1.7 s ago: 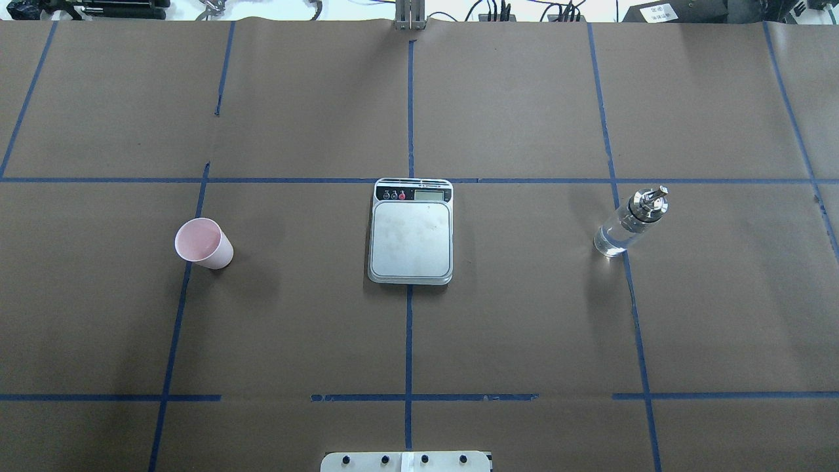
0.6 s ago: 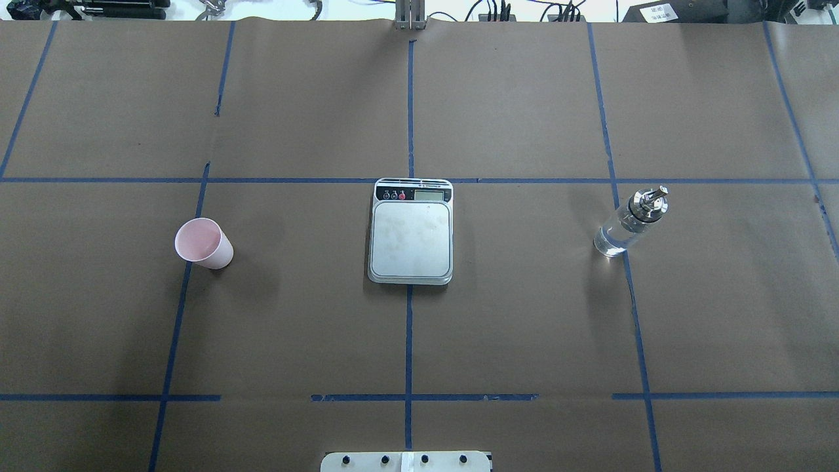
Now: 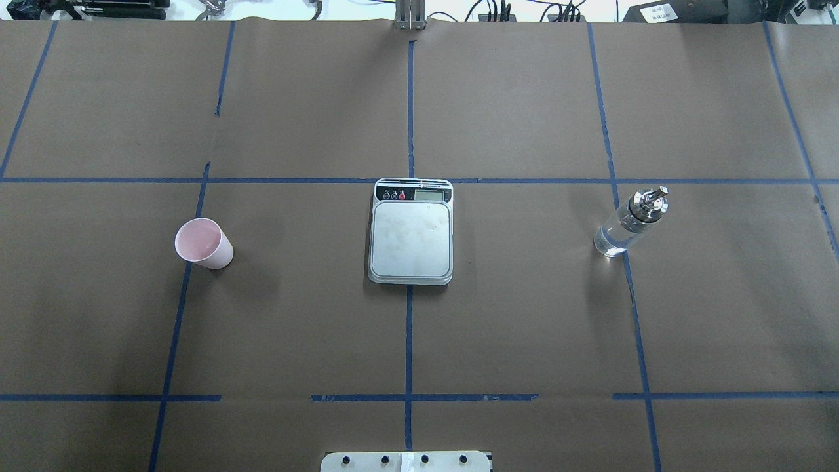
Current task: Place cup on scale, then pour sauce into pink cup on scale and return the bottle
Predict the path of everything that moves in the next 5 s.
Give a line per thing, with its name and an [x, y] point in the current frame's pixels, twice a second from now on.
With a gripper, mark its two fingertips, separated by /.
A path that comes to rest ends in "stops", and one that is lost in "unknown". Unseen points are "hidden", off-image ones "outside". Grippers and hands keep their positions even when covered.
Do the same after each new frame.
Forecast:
pink plastic cup: [204, 244] [204, 244] [204, 244] [204, 244] [204, 244] [205, 244] [206, 244] [226, 238] [297, 212] [374, 210] [400, 219]
robot's left gripper: outside outside [3, 89]/[34, 119] [118, 159]/[158, 173] [143, 216]/[189, 224] [162, 238]/[194, 244] [180, 242]/[188, 244] [200, 235]/[201, 235] [272, 204]/[274, 205] [354, 198]/[356, 198] [379, 209]/[380, 209]

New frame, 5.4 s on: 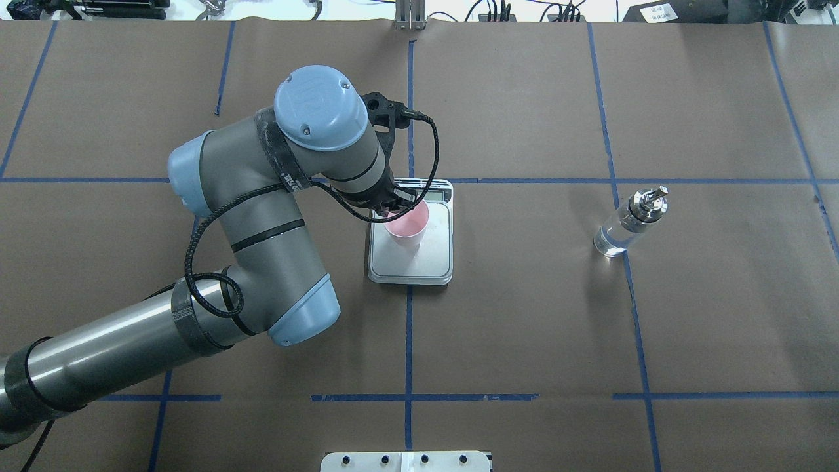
robot's left gripper: [386, 211]/[387, 211] [387, 216]/[391, 217] [369, 210]/[402, 217] [298, 174]/[350, 190] [112, 100]/[163, 134] outside outside outside stops
robot's right gripper: outside outside outside outside [793, 186]/[833, 188] [707, 222]/[753, 226] [656, 258]/[708, 259] [636, 269]/[689, 268] [612, 268]/[660, 266] [605, 264]/[653, 262] [604, 250]/[654, 248]

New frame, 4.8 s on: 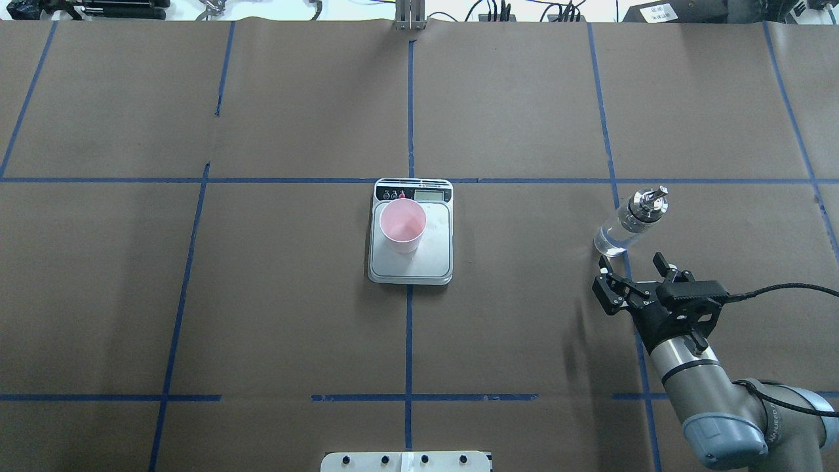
clear glass bottle with metal spout: [629, 223] [629, 223] [629, 223] [629, 223] [624, 211] [618, 198] [613, 186] [592, 174] [570, 170] [546, 175] [523, 184]
robot's right gripper: [602, 257]/[652, 255] [611, 237]/[662, 236] [604, 216]/[655, 216] [609, 208]/[660, 209] [602, 200]/[638, 201] [598, 181]/[635, 182] [590, 167]/[630, 163] [566, 157]/[606, 151] [542, 156]/[581, 140] [527, 169]/[556, 146] [498, 181]/[516, 160]

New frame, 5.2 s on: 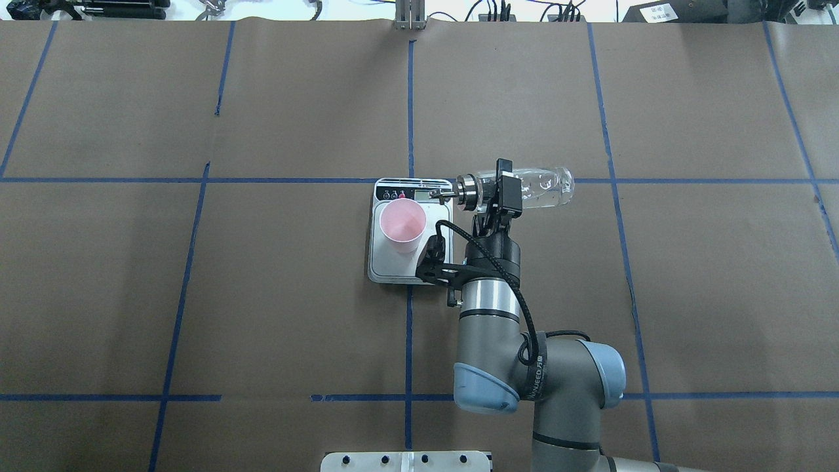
clear glass bottle with metal spout: [513, 189] [506, 190] [499, 191] [496, 191] [498, 190] [499, 190] [499, 190] [496, 189] [491, 187] [478, 188] [468, 190]
robot's right gripper: [489, 181]/[504, 159] [489, 183]/[499, 162] [477, 183]/[484, 163] [476, 183]/[481, 164] [478, 183]/[482, 164] [478, 183]/[483, 163] [479, 183]/[483, 164] [477, 181]/[483, 162] [467, 177]/[482, 157] [451, 174]/[477, 153] [446, 179]/[483, 163]

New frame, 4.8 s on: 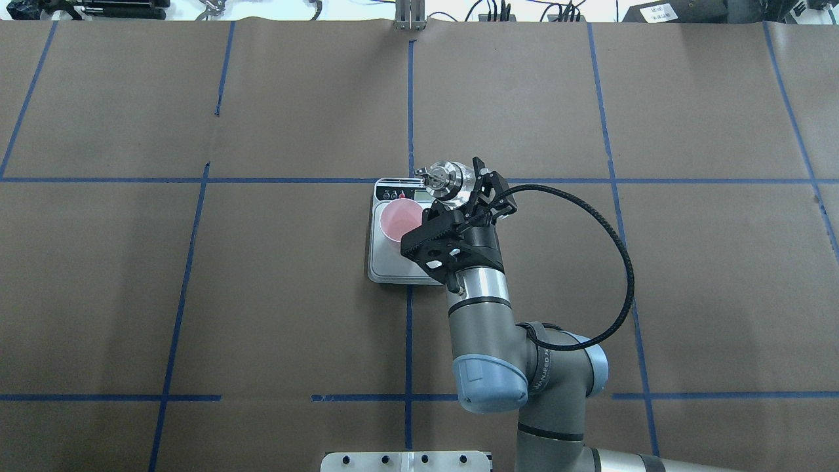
clear glass bottle with metal spout: [464, 189] [476, 192] [518, 201] [571, 211] [612, 217] [622, 220] [627, 222] stops
robot's right gripper: [444, 177]/[478, 158] [455, 175]/[495, 163] [500, 183]/[538, 175] [551, 189]/[588, 188] [597, 198]/[633, 200] [605, 199]/[641, 201] [608, 201]/[644, 204] [609, 201]/[645, 203] [604, 201]/[657, 205] stops

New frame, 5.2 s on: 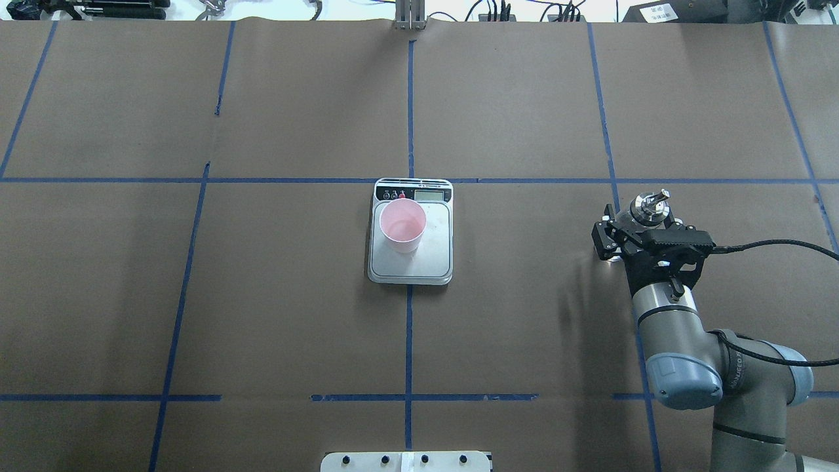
robot's right gripper: [608, 207]/[661, 210] [604, 217]/[656, 219] [604, 225]/[656, 227] [616, 242]/[667, 242] [622, 258]/[673, 256] [656, 266]/[708, 263] [680, 265]/[732, 261] [709, 246]/[766, 240] [746, 222]/[810, 207] [817, 190]/outside outside

